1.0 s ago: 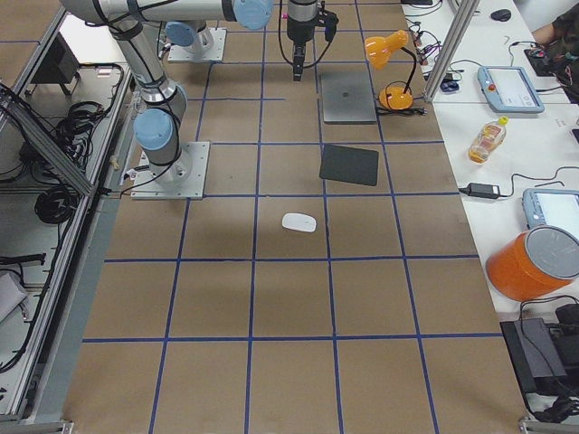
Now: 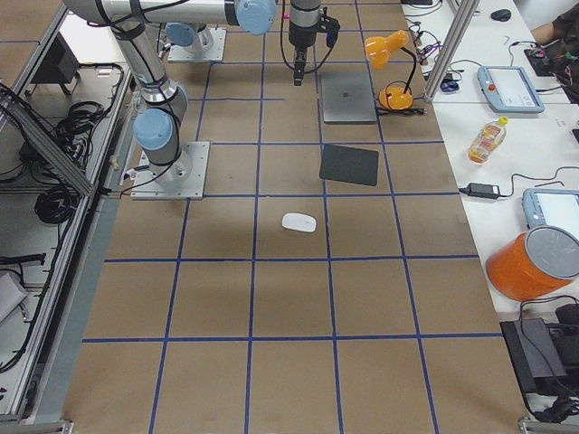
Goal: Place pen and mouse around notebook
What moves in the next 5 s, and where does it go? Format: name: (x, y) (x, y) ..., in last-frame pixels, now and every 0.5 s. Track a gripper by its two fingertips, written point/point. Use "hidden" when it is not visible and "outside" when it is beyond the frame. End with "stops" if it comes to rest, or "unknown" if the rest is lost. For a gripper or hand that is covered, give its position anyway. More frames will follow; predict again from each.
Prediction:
pink pen: (295, 15) (295, 15) (295, 15) (295, 15) (295, 15) (295, 15) (295, 15) (295, 17) (297, 20) (298, 24) (300, 34)
left gripper: outside outside outside outside outside outside outside (296, 19)/(295, 16) (298, 22)/(296, 19) (301, 25)/(297, 22) (303, 34)/(298, 32)
right gripper: (298, 86)/(299, 80) (295, 138)/(296, 130) (293, 187)/(295, 178) (298, 212)/(301, 202) (301, 227)/(304, 216) (300, 230)/(304, 218) (300, 233)/(303, 220) (299, 234)/(303, 221) (299, 235)/(303, 221) (299, 235)/(302, 222) (306, 230)/(309, 218)

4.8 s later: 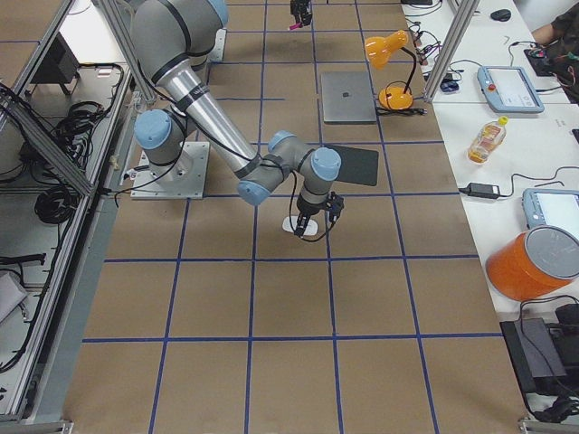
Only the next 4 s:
white computer mouse: (299, 226) (316, 216) (331, 203) (341, 186) (352, 170) (359, 159) stops
pink pen: (299, 25) (301, 44) (302, 56) hidden hidden hidden hidden (297, 98) (297, 98)
left gripper: (302, 26)/(298, 24) (305, 44)/(299, 42) (307, 59)/(299, 58) (309, 70)/(296, 69) (310, 81)/(294, 79) (311, 88)/(292, 86) outside outside outside
right gripper: (299, 235)/(302, 222) (315, 225)/(318, 212) (329, 212)/(332, 199) (341, 194)/(343, 182) (353, 177)/(354, 165) (357, 158)/(358, 148) (350, 137)/(351, 129) (339, 116)/(340, 109) (316, 92)/(316, 86)

